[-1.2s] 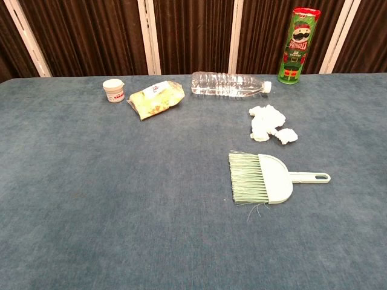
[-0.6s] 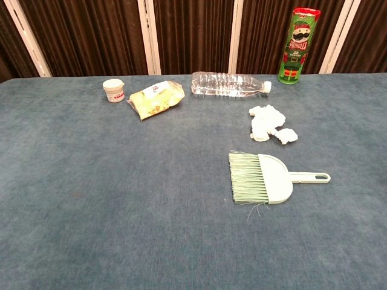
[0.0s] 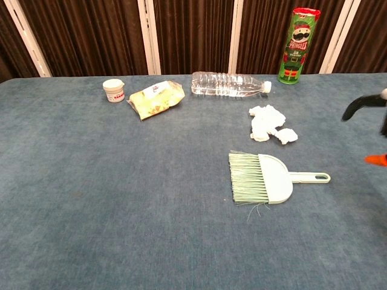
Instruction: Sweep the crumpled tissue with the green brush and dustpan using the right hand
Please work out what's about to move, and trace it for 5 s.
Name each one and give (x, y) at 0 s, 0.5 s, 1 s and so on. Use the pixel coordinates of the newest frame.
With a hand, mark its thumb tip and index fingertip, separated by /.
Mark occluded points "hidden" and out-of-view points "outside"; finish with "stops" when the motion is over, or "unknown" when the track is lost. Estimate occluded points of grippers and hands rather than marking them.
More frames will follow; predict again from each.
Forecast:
green hand brush: (268, 178) (268, 178) (268, 178) (269, 179) (269, 179) (271, 178) (271, 165) (262, 130) (270, 120) (283, 117) (332, 99)
large crumpled white tissue: (267, 123) (267, 123) (267, 123) (267, 123) (267, 123) (267, 123) (267, 123) (267, 123) (269, 124) (273, 124) (279, 117)
small crumpled white tissue: (287, 136) (287, 136) (287, 136) (287, 136) (287, 136) (287, 136) (287, 136) (287, 136) (288, 136) (289, 137) (301, 128)
right robot hand: (365, 159)/(344, 119) (326, 172)/(315, 148) (304, 178)/(301, 165) (306, 182)/(301, 165) (308, 189)/(304, 172) (311, 190)/(311, 176) (312, 162)/(312, 149) (302, 118)/(301, 106) (308, 110)/(307, 99) (319, 111)/(319, 100) (370, 82)/(370, 71)

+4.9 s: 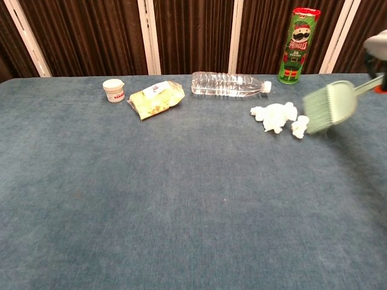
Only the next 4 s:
green hand brush: (336, 105) (314, 74) (275, 94) (287, 107) (330, 95) (370, 71) (343, 95) (284, 152) (278, 189)
large crumpled white tissue: (279, 117) (279, 120) (279, 120) (290, 120) (316, 120) (338, 121) (342, 129) stops
small crumpled white tissue: (300, 127) (304, 134) (304, 134) (306, 133) stops
tiny crumpled white tissue: (258, 113) (258, 113) (258, 113) hidden hidden (311, 109) stops
right robot hand: (374, 89)/(374, 79) (354, 55)/(353, 42) (308, 76)/(306, 65) (319, 90)/(317, 80) (348, 86)/(346, 76) outside outside (322, 150)/(319, 137) (359, 173)/(333, 129)

